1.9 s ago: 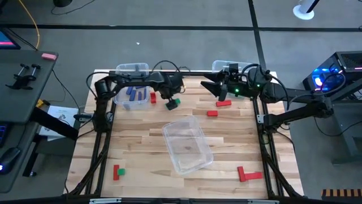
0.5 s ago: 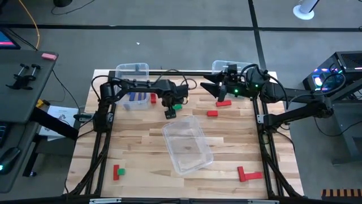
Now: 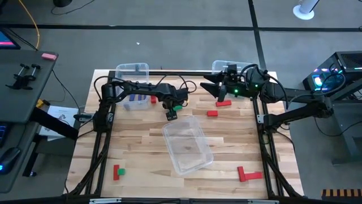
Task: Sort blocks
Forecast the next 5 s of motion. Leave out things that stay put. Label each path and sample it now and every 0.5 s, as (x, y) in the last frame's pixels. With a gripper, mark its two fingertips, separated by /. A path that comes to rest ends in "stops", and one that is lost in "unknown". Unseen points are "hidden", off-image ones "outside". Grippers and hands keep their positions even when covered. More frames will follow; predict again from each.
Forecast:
long green block: (175, 108) (176, 110) (182, 88) (187, 81) (189, 83) (192, 81) (200, 78) hidden hidden hidden hidden
robot's left gripper: (168, 104)/(171, 114) (168, 110)/(169, 114) (173, 93)/(174, 95) (181, 85)/(182, 87) (184, 86)/(185, 89) (184, 85)/(186, 89) (163, 83)/(169, 94) (153, 97)/(159, 104) (154, 101)/(158, 109) (130, 161)/(131, 173) (120, 165)/(120, 179)
robot's right gripper: (201, 84)/(204, 77) (200, 84)/(204, 78) (200, 77)/(206, 74) (189, 85)/(198, 84) (186, 82)/(194, 81) (190, 80)/(191, 80) (210, 76)/(211, 76) (239, 74)/(242, 74) (228, 68)/(237, 67) (213, 80)/(220, 77) (212, 81)/(219, 78)

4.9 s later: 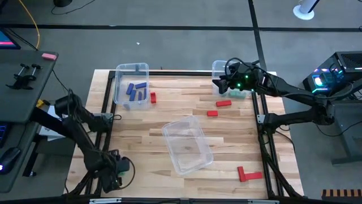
small green block: (121, 172) hidden hidden hidden hidden (167, 87) (171, 93) (175, 99) (178, 103) (179, 103) hidden
robot's left gripper: (119, 166)/(120, 179) (122, 165)/(122, 178) (121, 169)/(121, 178) (123, 167)/(123, 171) (146, 118)/(147, 122) (170, 85)/(171, 89) (179, 94)/(180, 99) (179, 96)/(180, 101) (182, 100)/(182, 105) (183, 98)/(183, 107) (165, 84)/(167, 99)
robot's right gripper: (212, 81)/(219, 78) (213, 82)/(219, 79) (213, 82)/(220, 79) (213, 83)/(219, 80) (200, 93)/(203, 89) (180, 96)/(179, 96) (180, 94)/(177, 95) (179, 102)/(176, 103) (178, 103)/(176, 104) (178, 103)/(176, 104) (182, 98)/(181, 98)

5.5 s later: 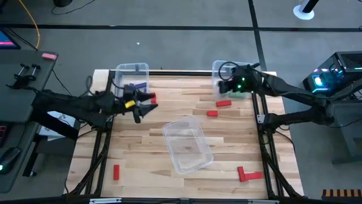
short red block: (212, 113) (212, 113) (212, 113) (212, 113) (212, 113) (209, 115) (208, 120) (208, 122) (210, 123) hidden hidden
robot's right gripper: (217, 84)/(221, 83) (234, 76)/(238, 76) (226, 75)/(233, 75) (212, 109)/(215, 103) (213, 118)/(214, 111) (211, 118)/(211, 111) (210, 126)/(210, 121) (208, 126)/(208, 119) (211, 127)/(209, 119) (213, 126)/(212, 122) (217, 115)/(218, 111)

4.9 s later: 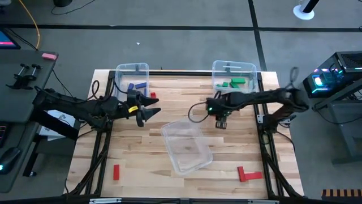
short red block: hidden (197, 112) (194, 129) (187, 136) (180, 144) (176, 148) stops
long red block: (242, 174) (242, 174) (242, 174) (242, 174) (242, 174) (242, 174) hidden (242, 174) (242, 174) (235, 156) (210, 127)
robot's left gripper: (159, 101)/(161, 109) (173, 100)/(175, 114) (192, 118)/(188, 128) (190, 119)/(186, 130) (152, 90)/(157, 102) (153, 100)/(158, 110) (157, 105)/(161, 115) (157, 106)/(161, 115) (157, 105)/(161, 114) (157, 104)/(160, 113) (156, 102)/(161, 111)
robot's right gripper: (218, 118)/(219, 114) (199, 118)/(199, 115) (196, 135)/(197, 132) (194, 137)/(195, 134) (186, 142)/(186, 132) (215, 151)/(217, 139) (237, 176)/(248, 173) (236, 169)/(247, 167) (238, 172)/(245, 171) (237, 162)/(240, 161) (210, 124)/(212, 123)

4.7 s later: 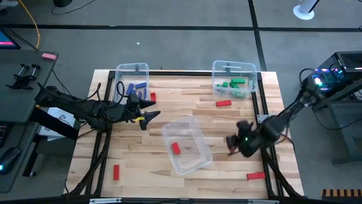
long red block: (232, 147) (203, 132) (184, 146) (187, 144) stops
long red block: (256, 176) (256, 176) (256, 176) (256, 176) (256, 176) (257, 179) hidden hidden (205, 137) (199, 143) (193, 150)
robot's left gripper: (156, 103)/(160, 111) (156, 102)/(161, 111) (156, 102)/(161, 111) (156, 102)/(160, 111) (156, 102)/(160, 111) (156, 102)/(160, 111) (156, 102)/(160, 111) (156, 102)/(161, 111) (156, 102)/(161, 111) (158, 111)/(160, 120) (138, 133)/(145, 141)
robot's right gripper: (230, 142)/(233, 142) (193, 132)/(195, 130) (185, 136)/(187, 131) (223, 162)/(225, 154) (252, 179)/(252, 171) (254, 182)/(254, 174) (252, 183)/(252, 175) (239, 163)/(239, 159) (203, 136)/(204, 132) (186, 145)/(187, 136) (183, 124)/(187, 109)

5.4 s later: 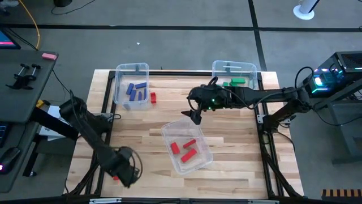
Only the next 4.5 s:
long red block: (116, 172) hidden hidden hidden (123, 165) hidden hidden hidden hidden (183, 137)
robot's left gripper: (115, 167)/(126, 172) (111, 170)/(123, 173) (112, 170)/(122, 174) (116, 170)/(127, 174) (122, 160)/(132, 164) (119, 166)/(129, 169) (131, 160)/(133, 161) (164, 115)/(165, 116) (186, 136)/(186, 139) (182, 107)/(184, 116)
robot's right gripper: (182, 112)/(187, 99) (182, 112)/(187, 98) (183, 113)/(188, 100) (183, 113)/(188, 100) (183, 114)/(188, 101) (185, 116)/(190, 104) (186, 122)/(190, 109) (194, 111)/(200, 99) stops

